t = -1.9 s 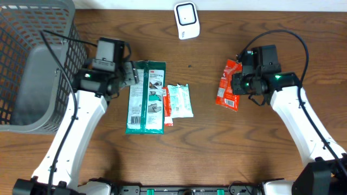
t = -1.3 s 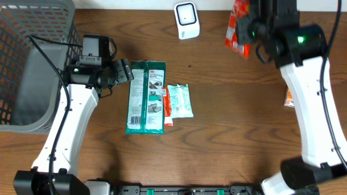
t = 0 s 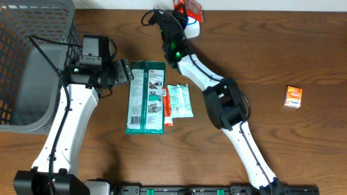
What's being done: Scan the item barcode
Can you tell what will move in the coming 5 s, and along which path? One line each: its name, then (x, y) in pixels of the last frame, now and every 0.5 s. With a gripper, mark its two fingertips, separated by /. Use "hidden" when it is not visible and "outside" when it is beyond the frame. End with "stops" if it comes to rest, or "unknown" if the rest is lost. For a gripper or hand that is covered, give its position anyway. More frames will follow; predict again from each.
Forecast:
red snack pouch: (188, 9) (184, 11) (185, 12) (188, 13) (189, 14) hidden (252, 54) (269, 75) (272, 77) stops
robot's right gripper: (182, 9)/(182, 8) (177, 14)/(178, 13) (178, 14)/(179, 13) (180, 13)/(181, 13) (182, 13)/(183, 13) (217, 17)/(219, 17) (263, 53)/(265, 53) (273, 69)/(275, 70) (263, 69)/(287, 73) (246, 70)/(247, 70) (247, 76)/(247, 76)

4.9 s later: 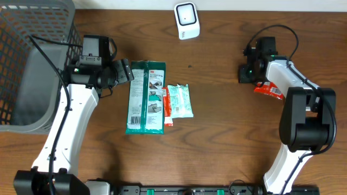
red snack pouch: (272, 77) (275, 77) (278, 78) stops
mint green wipes packet: (180, 101) (180, 101) (180, 101) (180, 101) (180, 101) (180, 101) (181, 101) (205, 97) (211, 96) stops
robot's right gripper: (243, 76)/(243, 76) (260, 75)/(260, 75) (251, 74)/(259, 74) (203, 76)/(217, 72) (180, 98)/(191, 94) (182, 101)/(190, 99) (187, 100)/(187, 100) (215, 93)/(215, 93) (209, 93)/(220, 91) (206, 85)/(206, 85) (205, 90)/(207, 89)

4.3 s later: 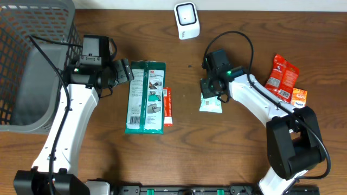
robot's left gripper: (107, 78)/(129, 70) (107, 78)/(129, 70) (107, 78)/(129, 70) (107, 78)/(129, 70) (107, 78)/(129, 70) (107, 78)/(129, 70) (107, 78)/(129, 70) (107, 78)/(129, 70) (108, 75)/(131, 67) (178, 84)/(182, 84) (204, 98)/(206, 98)
robot's right gripper: (208, 89)/(208, 89) (204, 90)/(205, 90) (213, 89)/(216, 89) (213, 94)/(217, 94) (209, 109)/(210, 109) (208, 87)/(208, 87) (203, 88)/(205, 88) (227, 83)/(242, 84) (225, 88)/(240, 89) (222, 91)/(233, 92) (226, 92)/(237, 94)

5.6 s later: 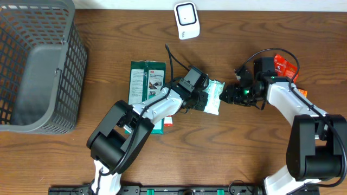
mint green wipes packet: (211, 97) (211, 97) (211, 97) (211, 96) (219, 88) (226, 70) (229, 19) hidden hidden hidden hidden
robot's left gripper: (201, 102)/(203, 102) (201, 102)/(203, 102) (201, 102)/(202, 102) (195, 96)/(199, 97) (132, 85)/(145, 84) (94, 88)/(115, 78) stops
robot's right gripper: (220, 97)/(230, 99) (212, 97)/(218, 98) (213, 99)/(215, 99) (213, 100)/(213, 100) (224, 93)/(224, 93) (229, 78)/(229, 78) (234, 21)/(234, 21) (195, 9)/(195, 9) outside (184, 12)/(184, 12) (181, 18)/(181, 18)

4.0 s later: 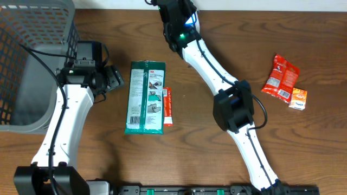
red snack pouch: (281, 77) (281, 77) (281, 77) (281, 77) (281, 77) (281, 77) (281, 77) (281, 77) (282, 77) (288, 77) (294, 76)
mint green wipes packet: hidden hidden hidden (179, 11) (219, 43) (240, 70) (246, 89) (246, 89) (249, 89) (266, 93) (277, 94)
small orange box: (298, 99) (298, 99) (298, 99) (298, 99) hidden hidden (298, 99) (298, 99) (298, 99) hidden (315, 100)
robot's right gripper: outside (184, 12)/(184, 12) (181, 18)/(181, 18) (183, 17)/(183, 17) (222, 40)/(222, 40) (245, 83)/(245, 83) (245, 85)/(265, 85) (218, 81)/(238, 81) (222, 84)/(222, 84) (258, 93)/(258, 93) (245, 90)/(256, 92)

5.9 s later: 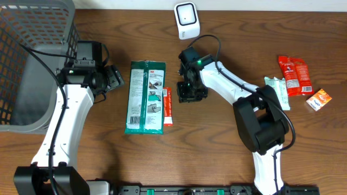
thin red stick sachet: (168, 107) (168, 107) (168, 107) (182, 104) (197, 101) (201, 100) (200, 99) (196, 94) (199, 90) (202, 95) (205, 100)
robot's right gripper: (180, 101)/(187, 101) (155, 105)/(164, 104) (164, 107)/(169, 106) (175, 109)/(178, 109) (198, 103)/(203, 102) (196, 108)/(204, 105) (201, 108)/(201, 108) (197, 103)/(197, 103) (201, 99)/(201, 99) (205, 108)/(206, 109) (204, 107)/(210, 109)

